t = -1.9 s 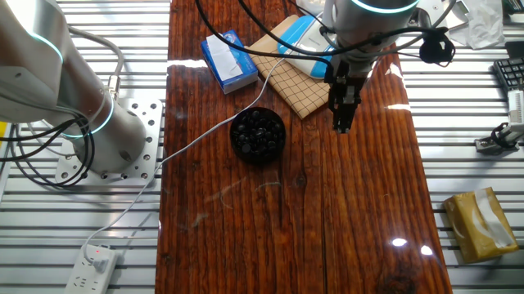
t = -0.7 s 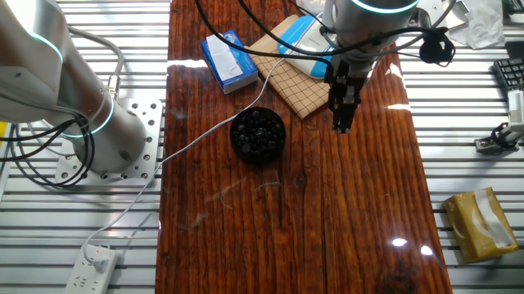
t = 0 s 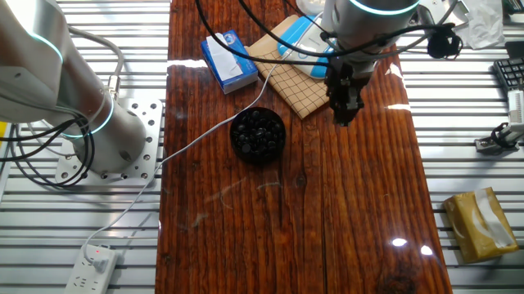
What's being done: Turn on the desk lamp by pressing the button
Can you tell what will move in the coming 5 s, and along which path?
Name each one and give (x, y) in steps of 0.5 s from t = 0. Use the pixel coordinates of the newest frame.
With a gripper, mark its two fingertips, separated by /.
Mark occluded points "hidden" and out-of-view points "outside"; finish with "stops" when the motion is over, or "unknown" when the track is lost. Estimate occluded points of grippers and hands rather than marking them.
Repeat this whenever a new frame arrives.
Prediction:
gripper: (331, 87)/(339, 124) (331, 100)/(337, 115) (334, 108)/(334, 108) (334, 108)/(334, 108) (334, 107)/(334, 107) (335, 100)/(335, 100) (335, 97)/(335, 97) (335, 96)/(335, 96) (335, 96)/(335, 96) (340, 93)/(340, 93) (341, 92)/(341, 92)

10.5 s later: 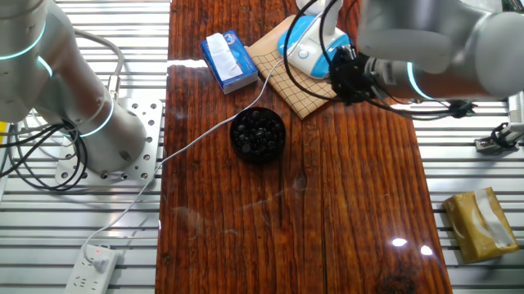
gripper: (327, 77)/(327, 77) (321, 73)/(321, 73) (320, 69)/(320, 69) (318, 66)/(318, 66) (314, 64)/(314, 64) (312, 63)/(312, 63) (311, 61)/(311, 61) stops

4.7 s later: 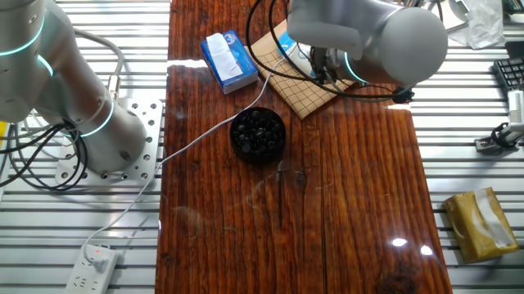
gripper: (310, 58)/(310, 58) (311, 58)/(311, 58) (311, 58)/(311, 58) (311, 57)/(311, 57) (311, 57)/(311, 57) (310, 57)/(310, 57) (311, 57)/(311, 57) (311, 57)/(311, 57) (305, 55)/(305, 55) (302, 53)/(302, 53) (300, 52)/(300, 52)

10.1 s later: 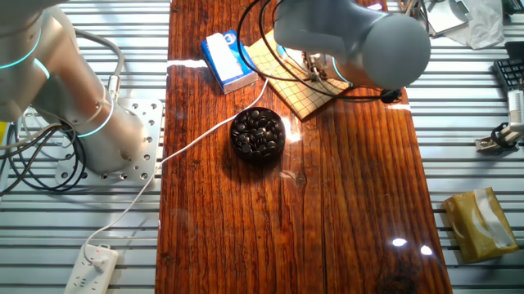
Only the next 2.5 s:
gripper: (303, 54)/(303, 54) (306, 55)/(306, 55) (312, 58)/(312, 58) stops

